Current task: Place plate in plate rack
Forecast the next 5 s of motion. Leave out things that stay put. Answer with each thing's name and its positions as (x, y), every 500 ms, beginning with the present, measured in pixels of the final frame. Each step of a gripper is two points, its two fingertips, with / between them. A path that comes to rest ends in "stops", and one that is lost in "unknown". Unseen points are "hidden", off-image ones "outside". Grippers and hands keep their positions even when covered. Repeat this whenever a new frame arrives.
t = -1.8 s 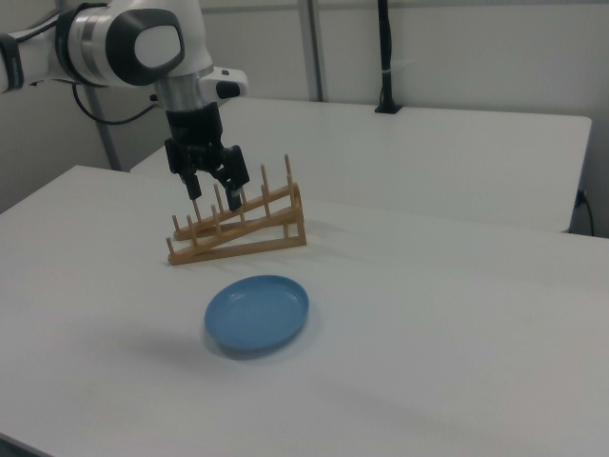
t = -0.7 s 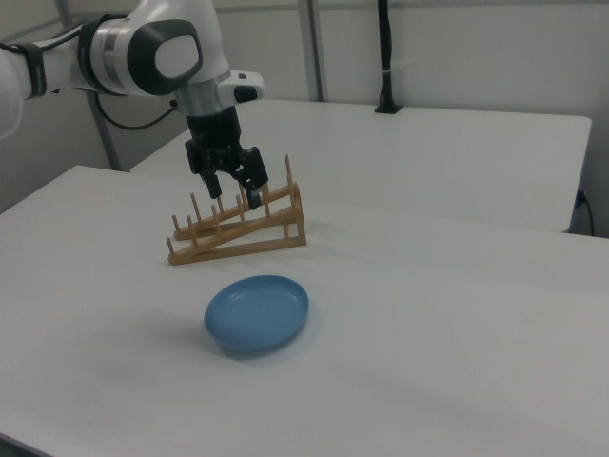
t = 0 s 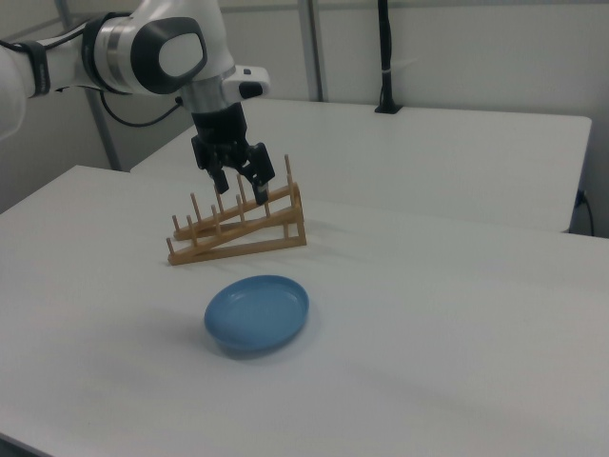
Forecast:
blue plate: (257, 313) (257, 313) (257, 313) (257, 313) (256, 310) (255, 307) (254, 295) (255, 268) (255, 240) (263, 193) (271, 145)
gripper: (260, 203)/(224, 193) (287, 203)/(249, 194) (305, 253)/(268, 239) (319, 307)/(285, 287) (308, 323)/(277, 307) (298, 318)/(291, 314) (297, 317)/(295, 316) (303, 309)/(301, 308) (310, 258)/(308, 257) (311, 163)/(309, 164) (296, 103)/(294, 104)

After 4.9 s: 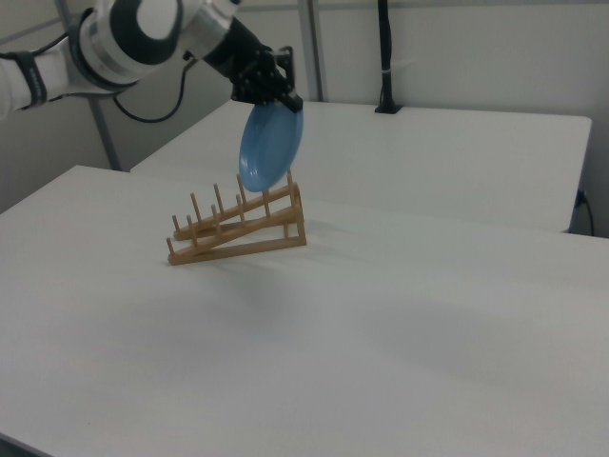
blue plate: (271, 145) (265, 144) (259, 144) (255, 144) (255, 146) (255, 149) (258, 156) (255, 153) (254, 157) (252, 163) (254, 170)
gripper: (300, 107)/(298, 108) (265, 96)/(264, 98) (269, 108)/(268, 110) (258, 95)/(257, 97) (259, 100)/(258, 101) (252, 100)/(252, 102) (255, 113)/(254, 114) (251, 108)/(251, 109) (249, 114)/(249, 115) (247, 120)/(246, 124) (238, 102)/(230, 130)

